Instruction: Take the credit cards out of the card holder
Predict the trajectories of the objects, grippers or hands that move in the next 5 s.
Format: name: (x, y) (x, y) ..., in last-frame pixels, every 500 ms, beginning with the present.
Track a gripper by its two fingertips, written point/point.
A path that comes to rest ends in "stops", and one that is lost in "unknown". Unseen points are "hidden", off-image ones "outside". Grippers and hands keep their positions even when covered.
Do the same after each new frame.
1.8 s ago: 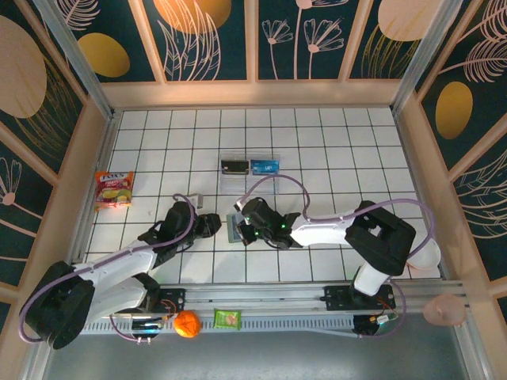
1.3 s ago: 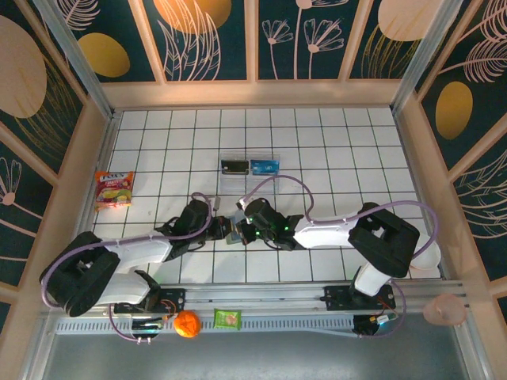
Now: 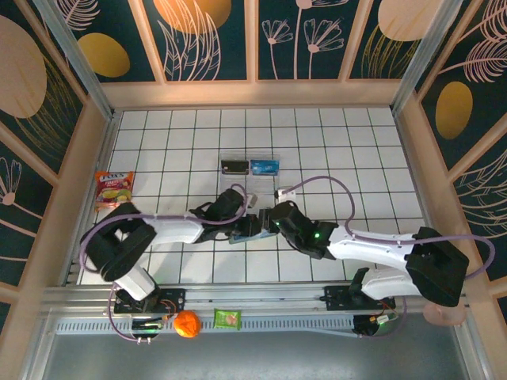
robot's left gripper: (262, 222)/(263, 222) (249, 208)/(253, 208) (246, 220)/(249, 220) (262, 223)/(265, 223) (257, 216)/(262, 217) (251, 212)/(255, 212) (252, 209)/(256, 209) (253, 211)/(255, 211) (253, 204)/(258, 204) (229, 212)/(238, 212) (225, 219)/(232, 219)
robot's right gripper: (263, 208)/(275, 207) (266, 211)/(267, 210) (260, 210)/(260, 210) (266, 210)/(266, 210) (264, 212)/(264, 212) (259, 222)/(266, 221) (260, 222)/(268, 221) (267, 224)/(267, 224) (267, 223)/(273, 223) (245, 219)/(249, 218) (242, 221)/(247, 221)

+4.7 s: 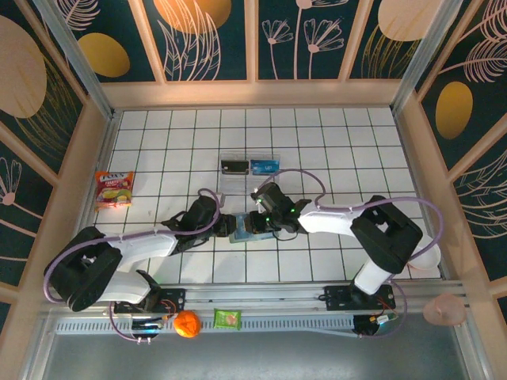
robot's right gripper: (245, 223)/(249, 222) (242, 223)/(247, 222) (243, 223)/(248, 221) (242, 215)/(248, 213) (247, 212)/(251, 211) (246, 218)/(252, 217) (247, 218)/(252, 217) (249, 220)/(249, 220) (249, 218)/(252, 219) (247, 221)/(251, 221) (245, 221)/(250, 222)

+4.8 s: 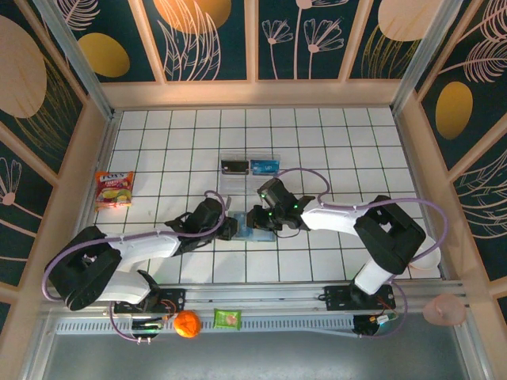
blue credit card: (245, 226) (245, 225) (245, 225) (247, 225) (251, 223) (256, 222) (256, 222) (255, 222) (255, 222) (257, 217) (257, 193)
robot's left gripper: (231, 218)/(235, 218) (226, 224)/(230, 224) (227, 224)/(231, 224) (228, 223)/(231, 224) (228, 223)/(231, 224) (228, 223)/(231, 224) (227, 221)/(234, 222) (228, 219)/(235, 220) (231, 218)/(237, 219) (232, 217)/(237, 218) (230, 207)/(242, 209)
robot's right gripper: (246, 221)/(251, 221) (245, 222)/(250, 223) (247, 223)/(252, 224) (250, 224)/(250, 224) (258, 222)/(258, 222) (262, 219)/(262, 219) (263, 217)/(263, 217) (256, 219)/(260, 219) (254, 217)/(259, 217) (256, 218)/(256, 218) (259, 190)/(260, 190)

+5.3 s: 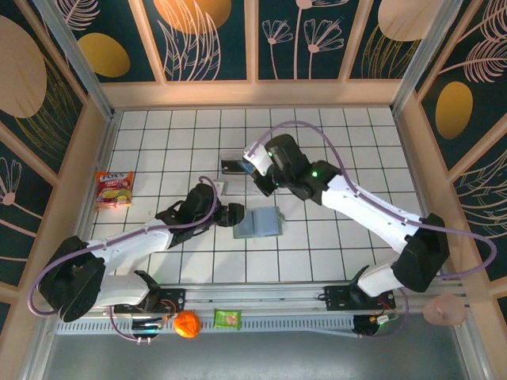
blue credit card: (250, 167) (256, 160) (261, 162) (263, 165) stops
robot's left gripper: (224, 202)/(242, 204) (212, 202)/(237, 202) (207, 198)/(232, 197) (206, 201)/(231, 199) (205, 201)/(230, 199) (205, 202)/(230, 199) (205, 202)/(229, 199) (204, 201)/(229, 198) (205, 202)/(229, 198) (205, 201)/(230, 198) (199, 195)/(224, 190)
robot's right gripper: (253, 168)/(254, 168) (259, 152)/(259, 152) (268, 154)/(268, 154) (267, 160)/(267, 160) (265, 160)/(265, 160) (265, 162)/(265, 162) (263, 163)/(263, 163) (263, 164)/(263, 164) (267, 164)/(267, 160) (266, 149)/(268, 140) (249, 122)/(257, 116)

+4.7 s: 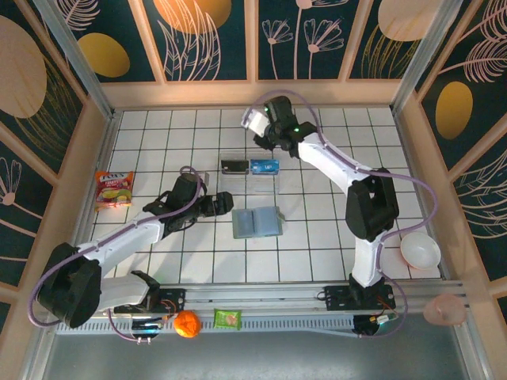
robot's left gripper: (203, 198)/(228, 194) (199, 197)/(223, 193) (191, 203)/(215, 199) (190, 205)/(214, 201) (194, 206)/(215, 202) (196, 205)/(218, 201) (196, 205)/(217, 201) (221, 212)/(228, 211) (231, 222)/(232, 222) stops
robot's right gripper: (258, 131)/(262, 123) (252, 146)/(260, 143) (237, 226)/(244, 221) (235, 231)/(242, 225) (237, 227)/(237, 226) (236, 225)/(242, 220) (239, 224)/(239, 224) (240, 216)/(240, 216) (240, 219)/(240, 219) (257, 215)/(257, 215) (256, 204)/(264, 203)

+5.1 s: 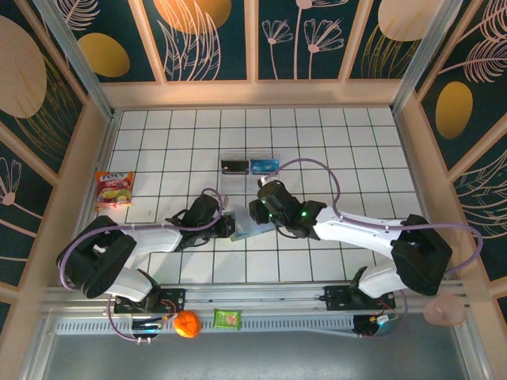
robot's left gripper: (234, 220)/(234, 220) (258, 219)/(258, 219) (260, 214)/(263, 215) (230, 220)/(234, 220) (229, 220)/(230, 220) (230, 219)/(231, 219) (231, 219)/(231, 219) (231, 219)/(231, 219) (229, 216)/(229, 216) (238, 209)/(238, 209) (235, 213)/(236, 213)
robot's right gripper: (252, 203)/(258, 202) (271, 197)/(277, 197) (269, 204)/(275, 203) (254, 216)/(257, 216) (255, 220)/(260, 219) (244, 215)/(249, 214) (243, 219)/(248, 218) (244, 221)/(251, 220) (246, 212)/(253, 211) (250, 207)/(256, 206) (247, 214)/(252, 213)

